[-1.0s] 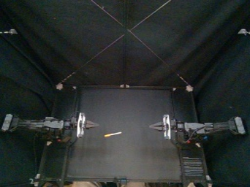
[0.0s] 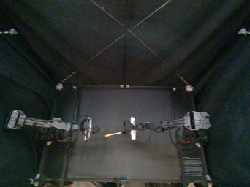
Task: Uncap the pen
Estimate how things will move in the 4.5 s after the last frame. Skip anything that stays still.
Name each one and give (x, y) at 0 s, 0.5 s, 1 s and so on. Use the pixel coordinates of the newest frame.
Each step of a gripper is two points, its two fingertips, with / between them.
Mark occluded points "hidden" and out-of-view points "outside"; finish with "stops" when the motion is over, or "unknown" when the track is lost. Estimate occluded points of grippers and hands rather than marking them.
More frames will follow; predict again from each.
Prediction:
white pen with orange cap: (113, 134) (113, 134) (114, 133) (115, 132) (117, 130) (117, 129) (117, 127) (117, 126) stops
left gripper: (101, 129)/(101, 130) (100, 130)/(100, 131) (102, 128)/(101, 131) (104, 126)/(103, 130) (105, 123)/(105, 130) (107, 123)/(106, 129) (108, 123)/(107, 129) (109, 122)/(108, 128) (109, 123)/(109, 127) (109, 124)/(109, 126)
right gripper: (121, 132)/(121, 133) (119, 131)/(119, 135) (118, 130)/(119, 134) (119, 130)/(119, 133) (120, 129)/(120, 131) (121, 128)/(121, 130) (121, 127)/(121, 129) (122, 126)/(122, 128) (123, 125)/(123, 127) (124, 125)/(124, 126)

